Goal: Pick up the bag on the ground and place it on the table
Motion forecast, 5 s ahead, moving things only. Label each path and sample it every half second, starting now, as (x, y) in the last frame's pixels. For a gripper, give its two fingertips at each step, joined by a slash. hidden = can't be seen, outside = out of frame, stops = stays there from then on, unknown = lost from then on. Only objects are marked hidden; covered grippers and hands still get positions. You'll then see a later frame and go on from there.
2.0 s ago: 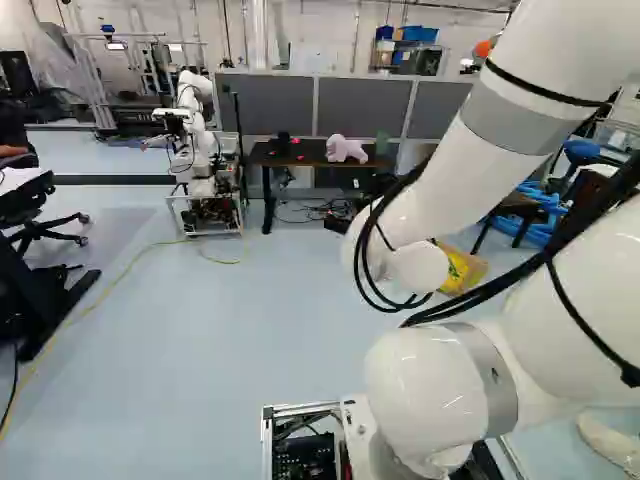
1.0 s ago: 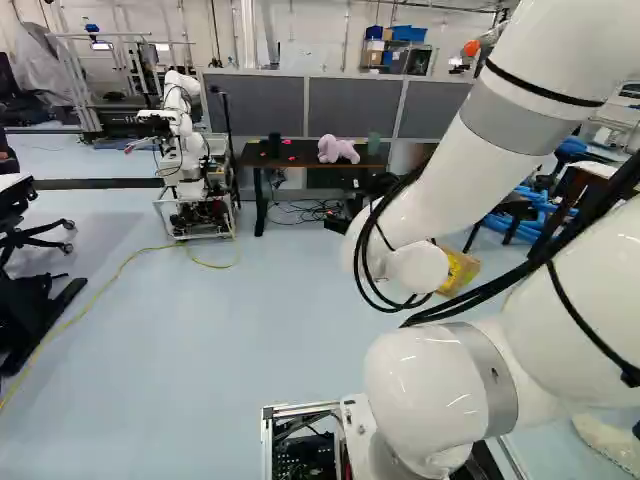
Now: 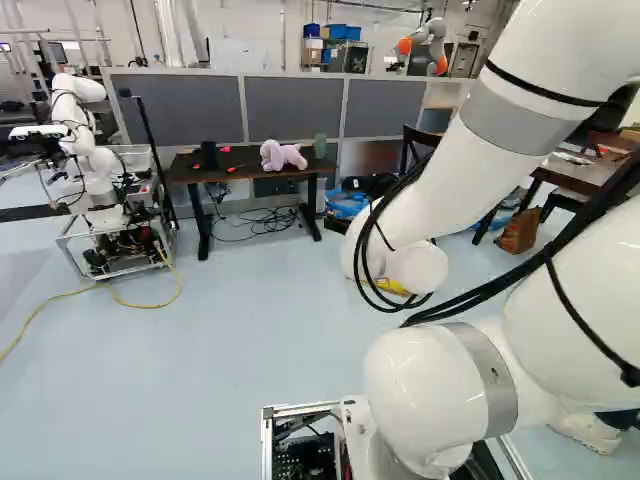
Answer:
brown tote bag with yellow lemon print: (399, 277) (391, 284) (383, 290) (377, 297) (373, 304) (368, 310) stops
robot's right gripper: (331, 215)/(374, 214) (331, 215)/(374, 214) (331, 215)/(374, 214) (331, 215)/(374, 214) (331, 215)/(374, 214) (331, 215)/(374, 214) (335, 212)/(378, 212) (342, 207)/(383, 207) (345, 209)/(384, 210) (347, 216)/(384, 216) (347, 225)/(381, 225)

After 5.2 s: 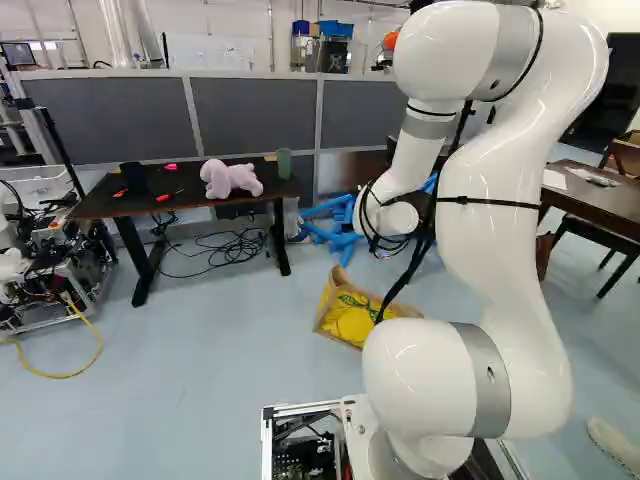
robot's right gripper: (346, 230)/(379, 228) (344, 243)/(375, 240) (342, 257)/(372, 249) (343, 266)/(369, 253) (344, 272)/(369, 259) (345, 278)/(369, 264) (350, 284)/(373, 271) (355, 294)/(378, 280) (359, 302)/(378, 286) (360, 308)/(376, 289) (359, 316)/(372, 295)

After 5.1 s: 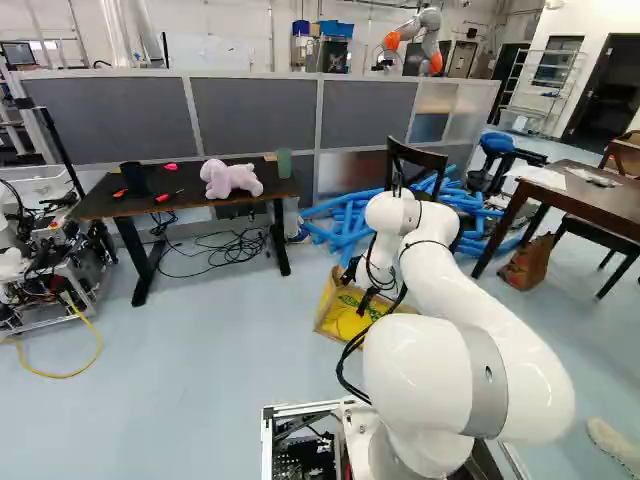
brown tote bag with yellow lemon print: (366, 312) (366, 312) (366, 311) (363, 313) (358, 314) (352, 315) (347, 316) stops
robot's right gripper: (359, 316)/(372, 296) (362, 312)/(368, 303) (365, 306)/(365, 306) (362, 308)/(363, 307) (357, 307)/(357, 306) (350, 304)/(351, 304) (344, 303)/(345, 303) stops

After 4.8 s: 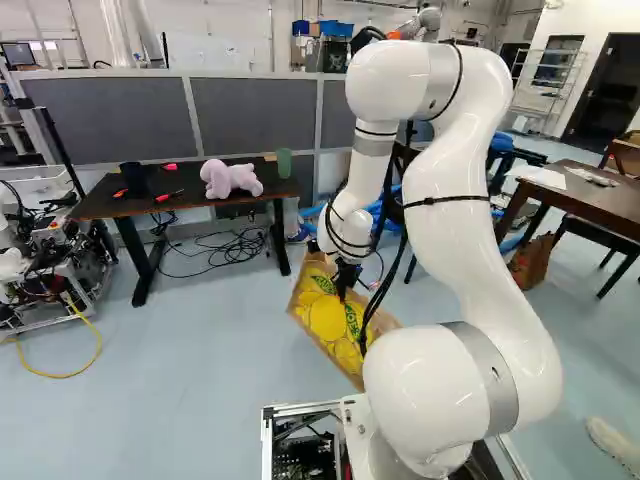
brown tote bag with yellow lemon print: (344, 321) (345, 319) (347, 315) (348, 306) (348, 298) (349, 291) (349, 283) (349, 273) (349, 263) (348, 254) (348, 244)
robot's right gripper: (340, 302)/(342, 301) (342, 301)/(344, 300) (344, 297)/(345, 297) (344, 285)/(345, 285) (344, 277)/(345, 277) (344, 270)/(346, 270) (344, 262)/(346, 262) (344, 251)/(345, 251) (342, 242)/(344, 241) (341, 233)/(342, 232) (339, 222)/(340, 222)

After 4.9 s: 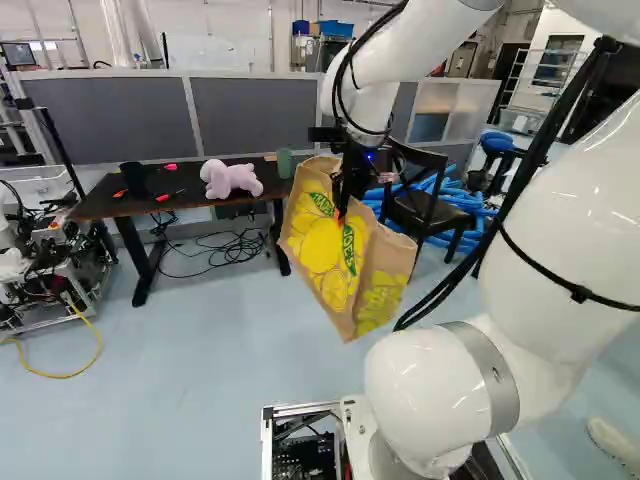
brown tote bag with yellow lemon print: (347, 247) (350, 233) (357, 225) (362, 217) (365, 206) (366, 198) stops
robot's right gripper: (339, 225)/(341, 225) (342, 211)/(343, 211) (348, 201)/(350, 201) (349, 193)/(351, 192) (349, 180)/(351, 180) (349, 171)/(351, 171) stops

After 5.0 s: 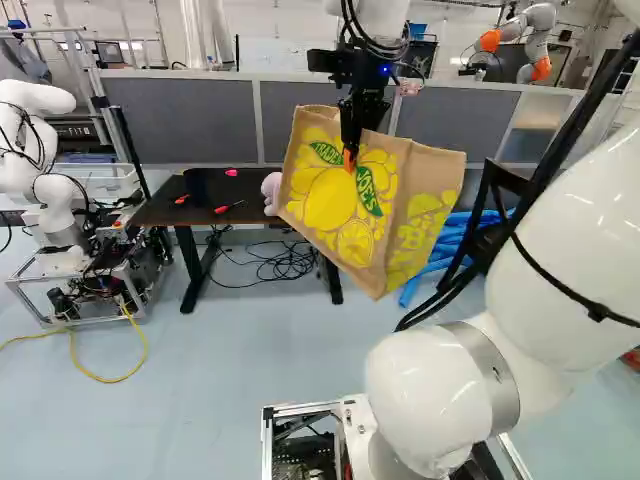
brown tote bag with yellow lemon print: (367, 197) (366, 193) (365, 174) (369, 161) stops
robot's right gripper: (349, 171)/(351, 171) (349, 167)/(351, 166) (349, 150)/(351, 149) (351, 135)/(353, 135) stops

